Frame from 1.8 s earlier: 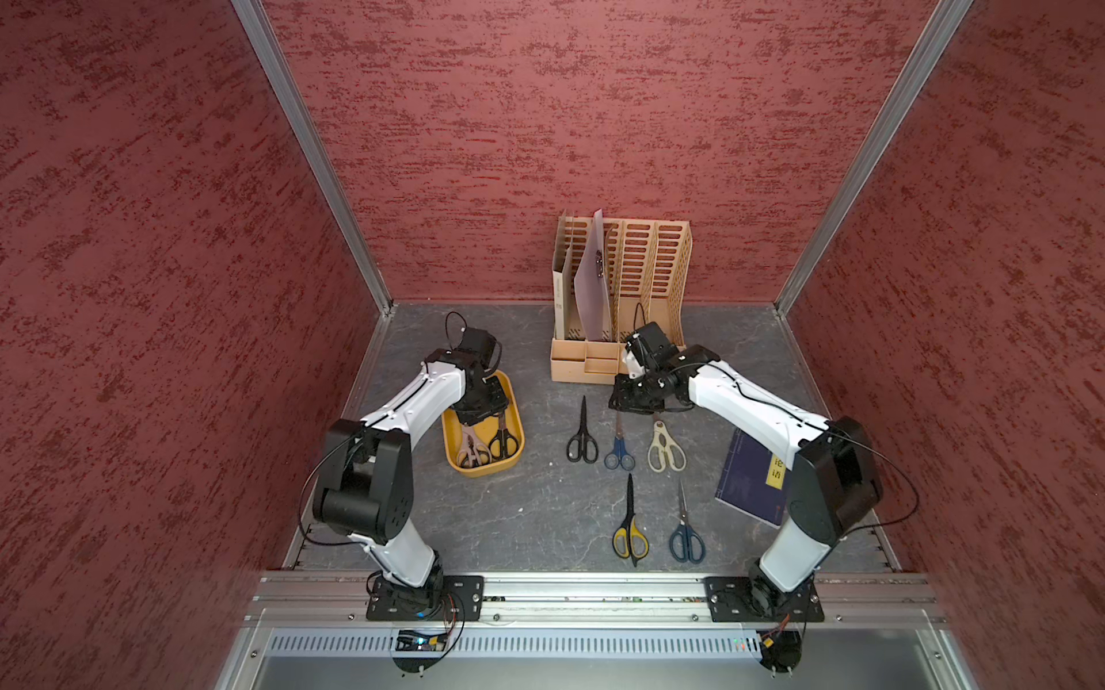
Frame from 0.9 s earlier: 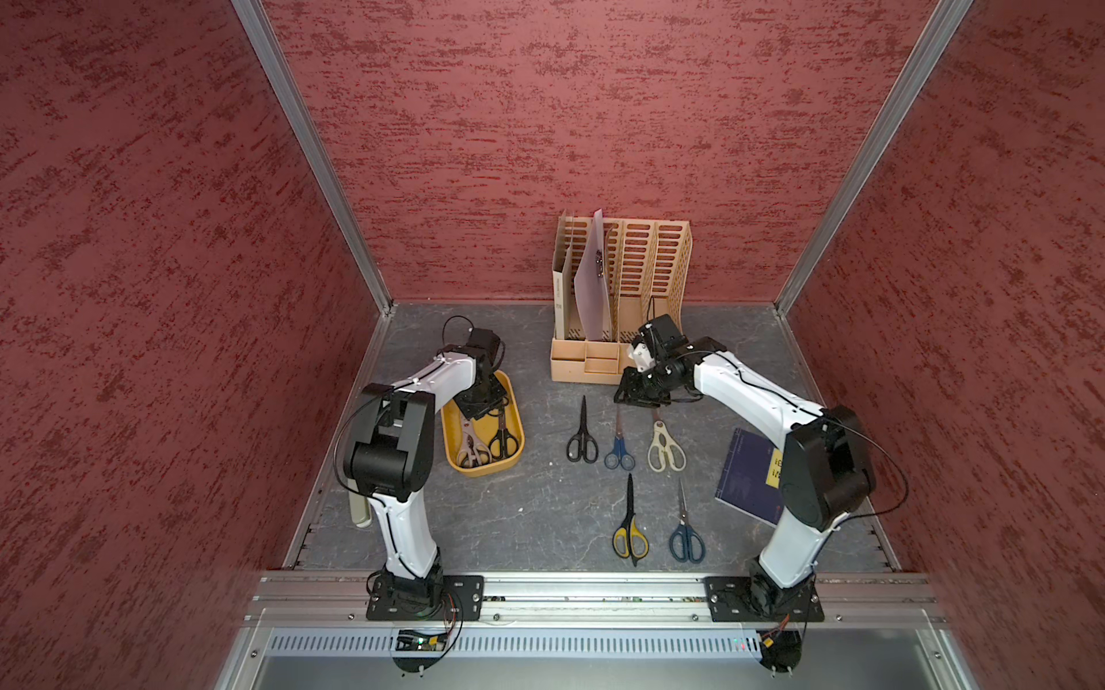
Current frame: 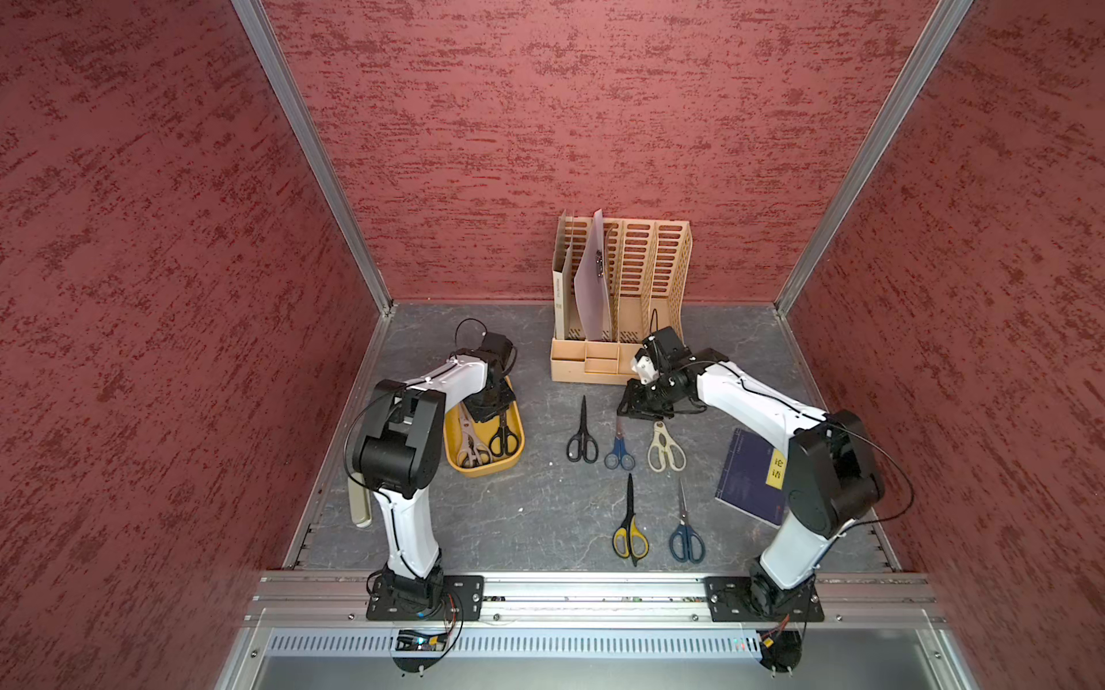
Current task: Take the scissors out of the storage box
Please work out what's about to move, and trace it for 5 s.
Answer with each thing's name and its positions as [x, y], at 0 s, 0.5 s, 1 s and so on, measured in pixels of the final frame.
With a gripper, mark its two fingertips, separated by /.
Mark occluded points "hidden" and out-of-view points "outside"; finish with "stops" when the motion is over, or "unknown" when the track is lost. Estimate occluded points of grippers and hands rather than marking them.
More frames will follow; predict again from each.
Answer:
small dark gray scissors: [502, 435] [499, 433] [495, 430] [493, 431] [492, 431] [492, 431] [505, 418] [532, 416] [570, 490] [571, 507] [572, 521]
robot's left gripper: [491, 416]/[498, 412] [485, 416]/[496, 409] [492, 408]/[497, 404] [490, 413]/[491, 411] [485, 420]/[489, 418] [486, 421]/[491, 419] [484, 419]/[486, 418] [524, 423]/[527, 423] [554, 497]/[557, 498] [560, 525]/[563, 526] [555, 526]/[565, 530]
robot's right gripper: [619, 412]/[630, 415] [621, 413]/[632, 415] [620, 410]/[632, 413] [620, 410]/[632, 413] [615, 409]/[626, 413] [615, 410]/[626, 413] [615, 408]/[625, 412] [609, 415]/[619, 419] [605, 446]/[616, 449] stops

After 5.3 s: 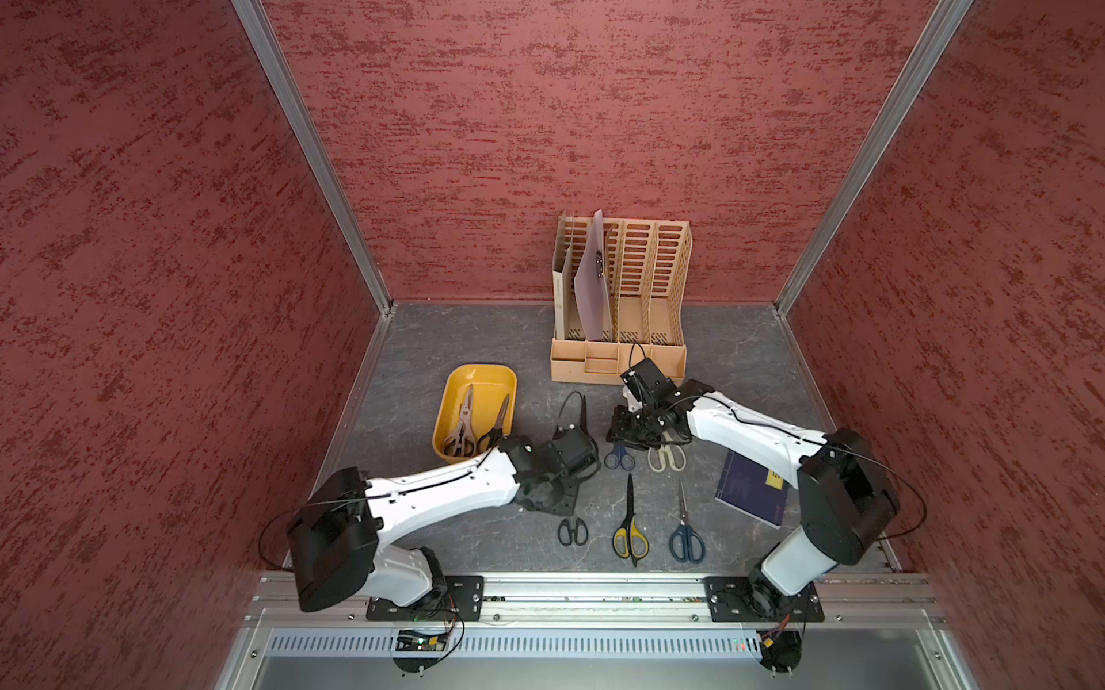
robot's left gripper: [552, 500]/[564, 503] [489, 442]/[501, 440] [469, 438]/[480, 435] [472, 426]/[482, 424] [467, 425]/[477, 422] [472, 440]/[483, 438] [471, 445]/[481, 443] [468, 440]/[480, 438] [474, 434]/[486, 432] stops
robot's right gripper: [607, 439]/[617, 442] [592, 420]/[602, 423] [585, 418]/[595, 419] [598, 409]/[608, 411] stops

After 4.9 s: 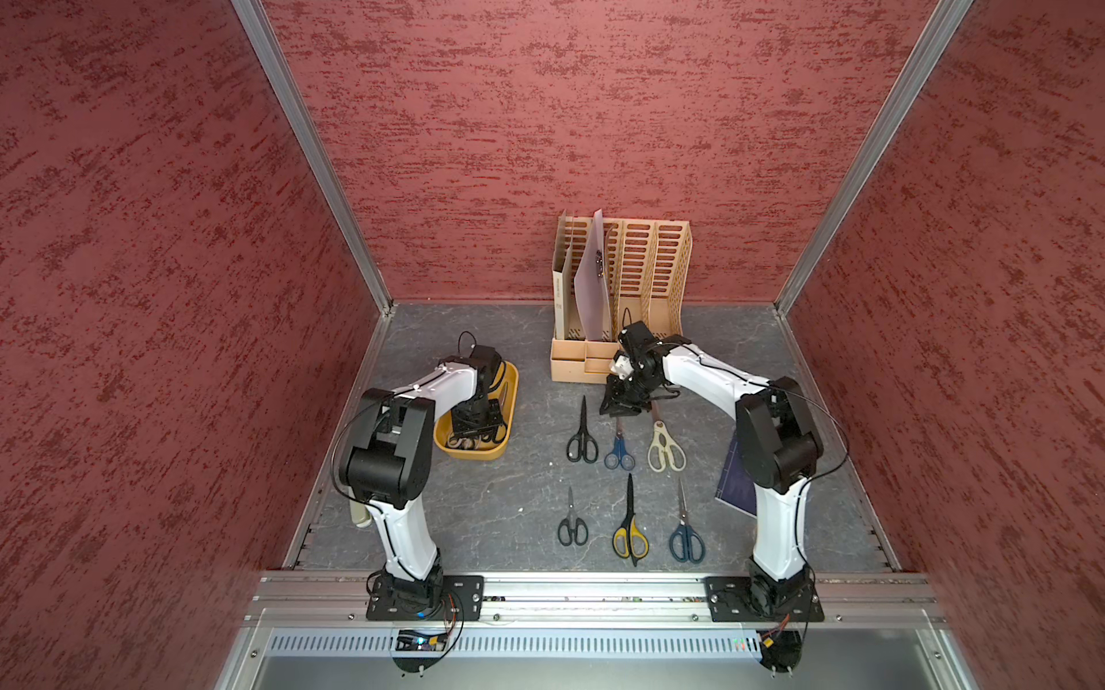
pink scissors: [464, 421] [464, 421] [464, 421] [464, 421] [462, 420] [465, 415] [521, 402] [545, 433] stops
robot's left gripper: [478, 437]/[483, 436] [473, 437]/[477, 437] [473, 434]/[477, 433] [473, 436]/[478, 435] [473, 435]/[476, 434] [473, 419]/[475, 418] [528, 418]/[531, 418] [557, 446]/[560, 446] [549, 449]/[552, 448] [547, 440]/[561, 436] [511, 407]/[526, 402]
robot's right gripper: [602, 411]/[612, 414] [601, 410]/[611, 413] [601, 410]/[611, 413] [601, 410]/[611, 413] [601, 410]/[611, 413] [604, 409]/[613, 412] [619, 410]/[629, 413] [625, 427]/[636, 429] [624, 428]/[634, 430] [626, 427]/[636, 429] [619, 413]/[629, 415]

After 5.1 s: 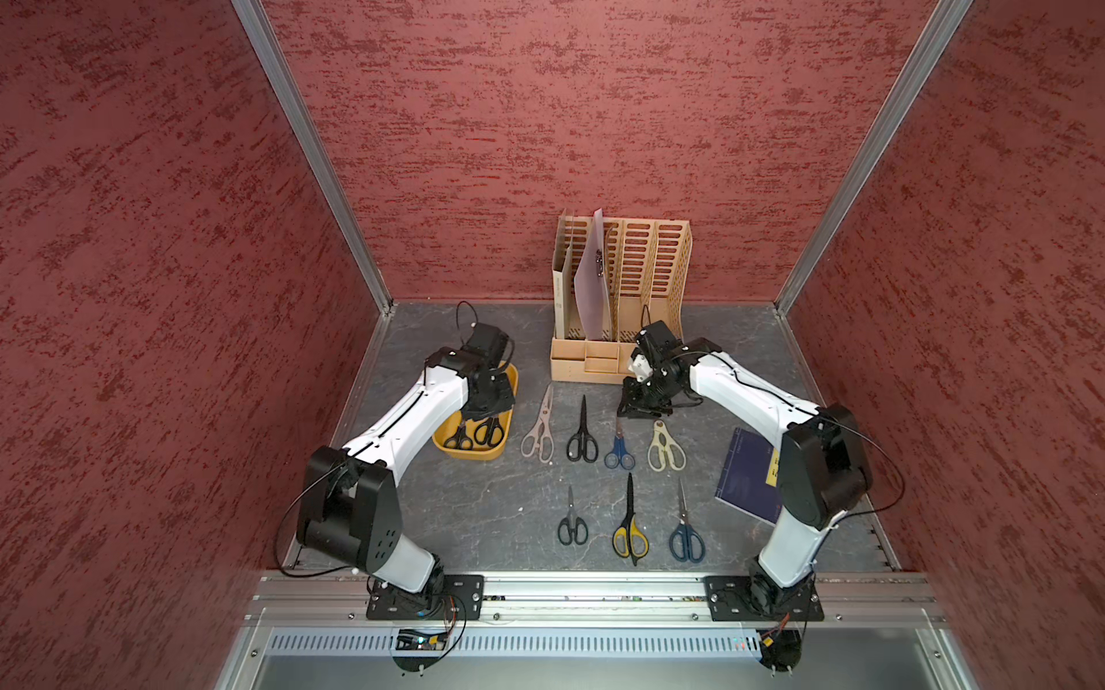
large black-handled scissors: [492, 421] [492, 421] [492, 420] [492, 419] [492, 416] [492, 414] [500, 398] [530, 475] [529, 515] [523, 524] [523, 524]
robot's left gripper: [490, 411]/[505, 406] [467, 428]/[477, 425] [472, 427]/[480, 425] [475, 425]/[484, 423] [477, 428]/[486, 426] [480, 431]/[482, 430] [483, 410]/[486, 410] [520, 490]/[523, 491] [507, 540]/[510, 540] [504, 546]/[514, 547] [491, 485]/[513, 479]

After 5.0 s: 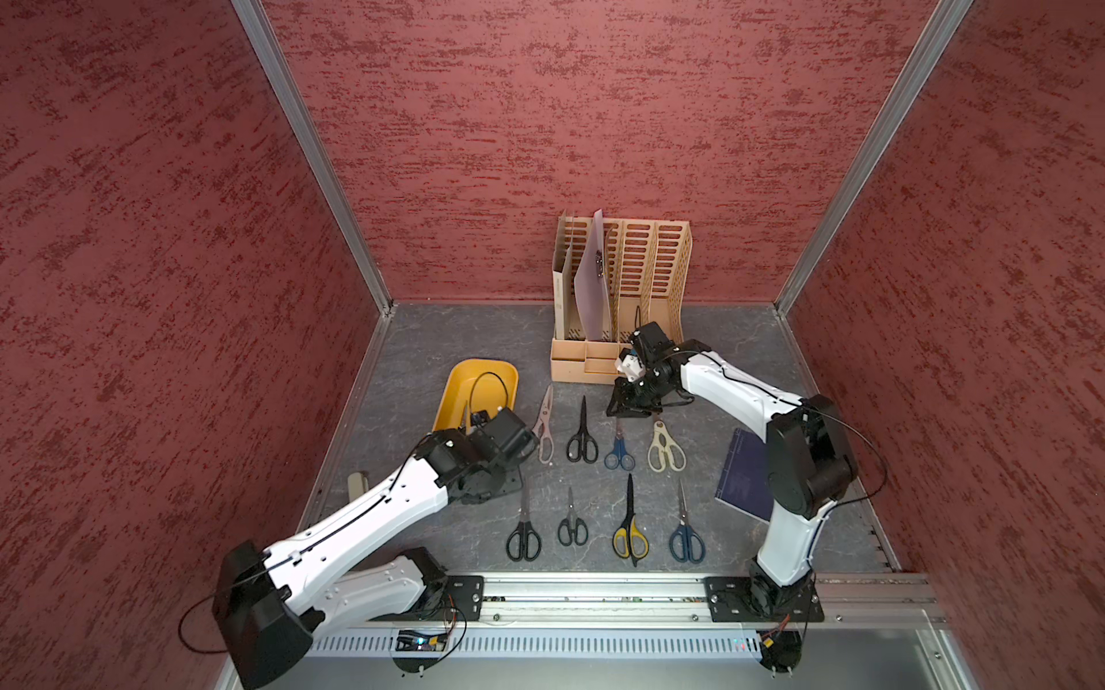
small black scissors: [459, 431] hidden [459, 431] [459, 431] [462, 420] [466, 412] stops
robot's left gripper: [491, 485]/[513, 479] [457, 455]/[476, 447] [462, 431]/[474, 426] [462, 442]/[473, 439] [469, 418]/[480, 415] [471, 402]/[485, 398] [476, 421]/[485, 419] [475, 424]/[483, 423] [478, 421]/[480, 421] [490, 393]/[491, 393] [452, 422]/[465, 419]
robot's right gripper: [607, 414]/[617, 415] [606, 410]/[615, 412] [603, 404]/[612, 405] [608, 402]/[617, 404] [622, 410]/[632, 411] [625, 411]/[636, 412] [626, 412]/[636, 414] [630, 418]/[641, 419] [632, 415]/[643, 416] stops

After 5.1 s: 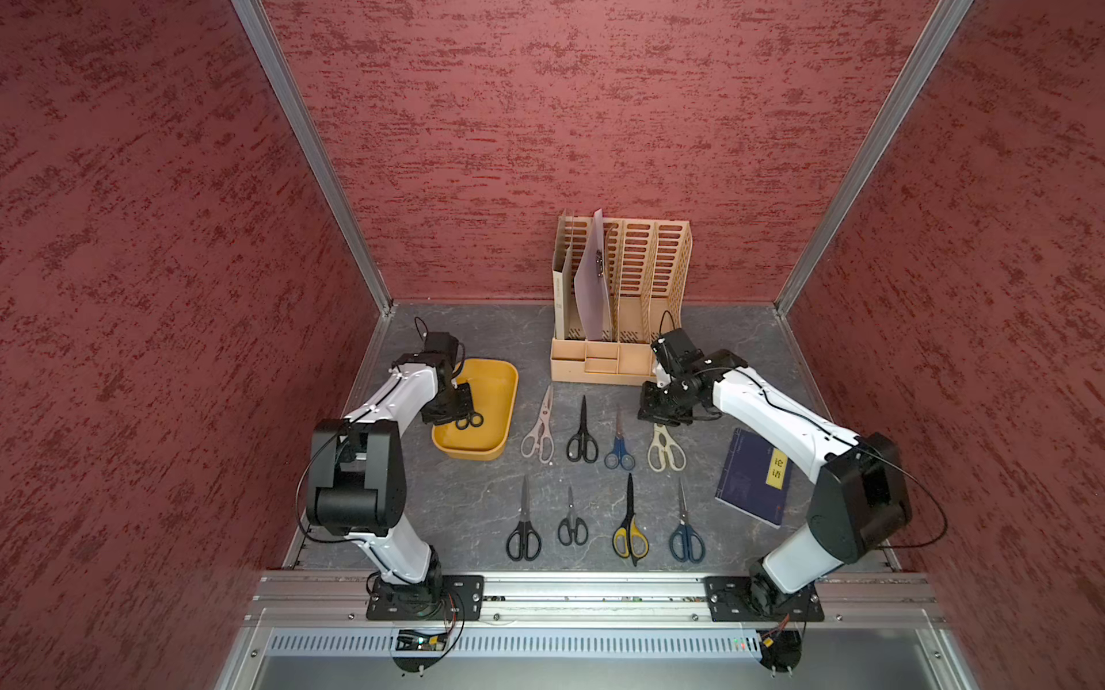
robot's left gripper: [451, 419]/[463, 416] [454, 419]/[464, 417] [462, 424]/[474, 421] [457, 420]/[468, 417] [463, 421]/[473, 418] [463, 424]/[473, 422] [466, 422]/[472, 421] [465, 412]/[471, 411] [515, 450]/[521, 450] [501, 536]/[508, 535] [478, 529]/[484, 528]
robot's right gripper: [639, 417]/[649, 419] [635, 420]/[646, 423] [632, 415]/[642, 417] [629, 416]/[639, 417] [628, 414]/[639, 415] [630, 415]/[641, 417] [632, 416]/[642, 418] [631, 416]/[641, 417] [622, 409]/[633, 410] [616, 417]/[626, 417] [617, 421]/[626, 421]

